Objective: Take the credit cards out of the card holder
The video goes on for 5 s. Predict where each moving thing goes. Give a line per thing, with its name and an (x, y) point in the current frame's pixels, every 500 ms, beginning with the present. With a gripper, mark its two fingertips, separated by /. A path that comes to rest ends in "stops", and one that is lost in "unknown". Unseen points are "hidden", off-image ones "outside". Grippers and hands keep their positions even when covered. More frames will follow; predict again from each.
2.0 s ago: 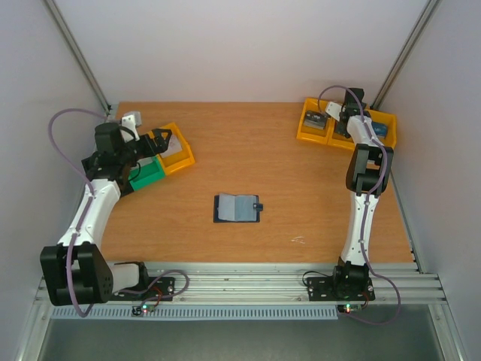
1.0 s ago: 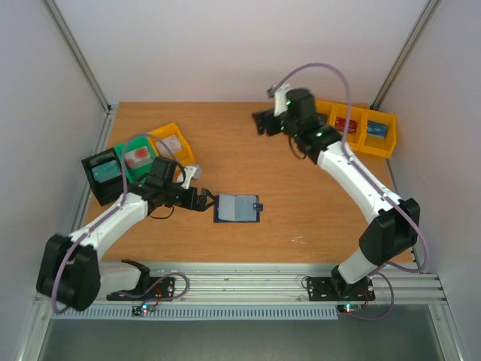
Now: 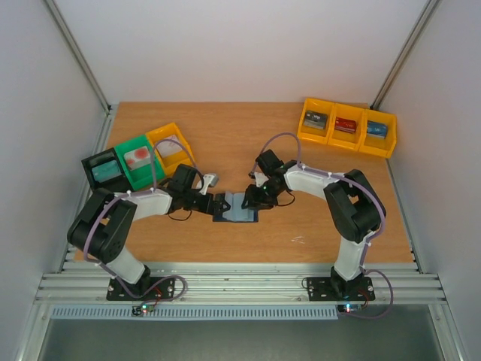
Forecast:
blue card holder: (236, 208) (248, 209) (250, 209) (250, 209) (250, 209) (239, 194) (232, 172) (225, 164) (223, 163) (221, 164) (217, 168)
robot's left gripper: (216, 204)/(230, 208) (224, 197)/(224, 197) (219, 194)/(226, 198) (224, 205)/(236, 212) (236, 207)/(239, 209) (238, 198)/(238, 198) (234, 176)/(234, 176) (224, 168)/(224, 168) (224, 173)/(224, 173) stops
robot's right gripper: (243, 210)/(251, 207) (241, 203)/(250, 198) (258, 191)/(268, 187) (250, 208)/(259, 206) (244, 205)/(252, 204) (265, 181)/(276, 180) (271, 169)/(278, 160) (262, 167)/(267, 148) (253, 171)/(255, 151) (253, 172)/(254, 151) (241, 181)/(239, 160)

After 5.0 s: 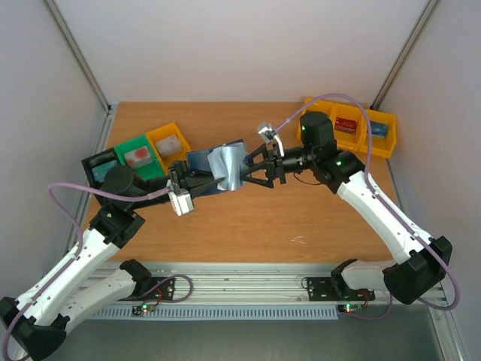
blue card holder: (217, 168) (219, 167) (230, 149) (218, 164) (225, 171) (220, 170) (216, 169) (218, 171) (222, 159) (225, 163) (221, 165)
teal credit card: hidden (240, 159) (240, 147) (212, 157) (228, 170) (228, 168) (229, 167) (230, 172) (234, 161) hidden hidden
robot's left gripper: (222, 175)/(222, 175) (222, 175)/(222, 175) (203, 139)/(224, 172) (188, 142)/(215, 157) (185, 142)/(208, 157) (202, 156)/(213, 176) (207, 176)/(208, 176) (208, 178)/(208, 179) (181, 146)/(194, 155) (206, 164)/(212, 173) (214, 175)/(218, 182)
robot's right gripper: (241, 181)/(239, 160) (237, 169)/(236, 164) (242, 153)/(244, 150) (229, 167)/(231, 163) (233, 175)/(234, 171) (234, 172)/(234, 167) (233, 173)/(233, 164) (230, 177)/(230, 162) (235, 158)/(236, 156) (233, 162)/(235, 160) (216, 167)/(217, 164)

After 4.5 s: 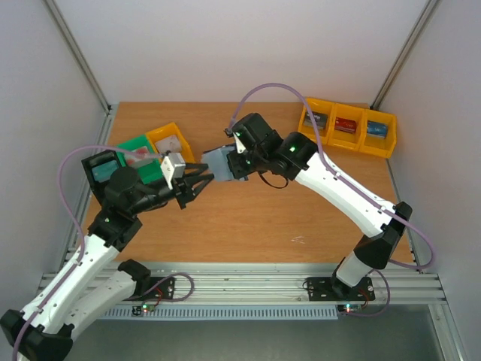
blue card holder: (225, 163) (221, 165) (218, 167) (214, 169) (215, 169) (217, 171) (222, 174) (232, 169) (243, 164) (253, 158) (254, 150)
teal credit card: hidden hidden hidden (221, 173) (220, 171) (221, 174) (222, 177) (208, 174) (193, 171) (178, 168) hidden
robot's left gripper: (207, 165)/(212, 174) (214, 175)/(218, 182) (209, 168)/(213, 177) (213, 174)/(215, 181) (214, 176)/(214, 176) (212, 176)/(212, 176) (212, 180)/(212, 180) (196, 172)/(196, 172) (177, 183)/(177, 183) (171, 174)/(171, 174) (102, 162)/(102, 162)
robot's right gripper: (232, 162)/(234, 160) (216, 167)/(217, 164) (218, 168)/(219, 166) (221, 172)/(221, 169) (224, 178)/(224, 165) (235, 173)/(235, 169) (239, 174)/(239, 172) (271, 152)/(272, 151) (270, 164)/(271, 163) (265, 157)/(266, 157) (265, 148)/(265, 148)

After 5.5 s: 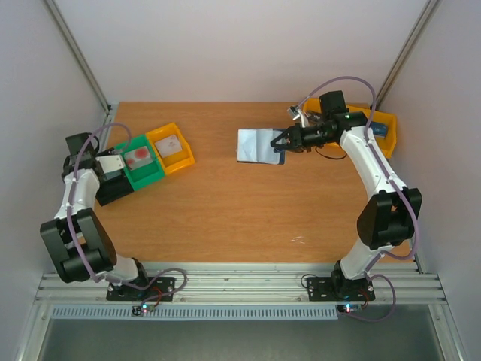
blue card holder: (261, 146) (264, 142) (264, 142) (264, 142) (263, 142) (263, 142) (263, 139) (264, 140) (263, 143) (244, 155) (216, 171)
robot's left gripper: (90, 169)/(90, 169) (96, 167)/(96, 167) (100, 165)/(100, 165) (97, 158)/(102, 172) (104, 155)/(110, 164) (114, 180)/(117, 184) (112, 179)/(113, 182) (109, 174)/(111, 177) (102, 161)/(110, 169) (136, 151)/(148, 160) (177, 171)/(189, 182)
robot's right gripper: (272, 145)/(273, 145) (275, 141)/(276, 141) (275, 141)/(276, 141) (275, 142)/(276, 141) (275, 141)/(275, 141) (274, 142)/(275, 141) (275, 138)/(275, 138) (275, 139)/(275, 139) (277, 141)/(278, 140) (257, 156)/(258, 154) (230, 164)/(230, 163)

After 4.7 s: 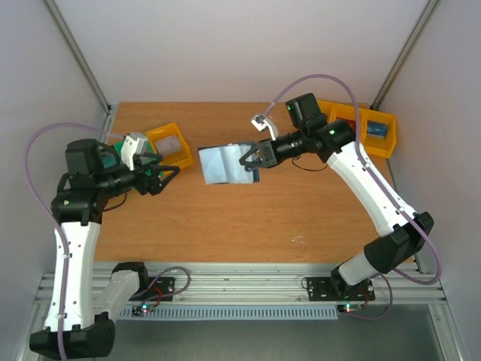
blue card holder: (229, 163) (203, 178) (195, 198) (190, 200) (184, 185) (181, 174) (181, 172) (182, 171) (184, 173) (186, 175) (188, 175)
robot's left gripper: (162, 157)/(178, 169) (182, 178)/(192, 192) (181, 185)/(187, 208) (183, 178)/(184, 195) (178, 175)/(178, 175) (178, 169)/(178, 169) (180, 162)/(180, 162) (179, 167)/(179, 168) (182, 172)/(182, 173) (183, 174)/(183, 174) (183, 174)/(189, 194)
robot's right gripper: (241, 163)/(241, 161) (214, 174)/(215, 172) (211, 202)/(211, 200) (205, 193)/(205, 191) (211, 173)/(208, 152) (220, 165)/(216, 147) (222, 179)/(219, 148) (210, 169)/(210, 153) (208, 177)/(208, 160) (195, 179)/(195, 178) (198, 178)/(198, 176)

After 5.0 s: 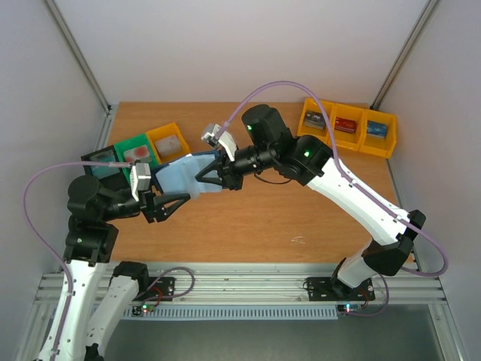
blue card holder: (188, 174) (192, 174) (193, 172) (194, 172) (194, 172) (193, 171) (194, 166) (197, 162) (199, 162) (204, 172) (202, 181)
robot's left gripper: (183, 173)/(189, 193) (191, 177)/(191, 177) (191, 178)/(191, 178) (191, 179)/(191, 179) (192, 179)/(192, 179) (192, 178)/(192, 180) (178, 160)/(196, 181) (171, 158)/(192, 173) (175, 159)/(194, 178) (175, 165)/(194, 179) (189, 172)/(197, 192)
robot's right gripper: (198, 178)/(198, 176) (200, 181)/(200, 171) (221, 176)/(223, 160) (226, 168)/(228, 156) (215, 177)/(217, 161) (205, 177)/(206, 170) (201, 164)/(203, 161) (208, 165)/(209, 162) (217, 157)/(219, 155) (216, 180)/(217, 178) (214, 186)/(215, 183)

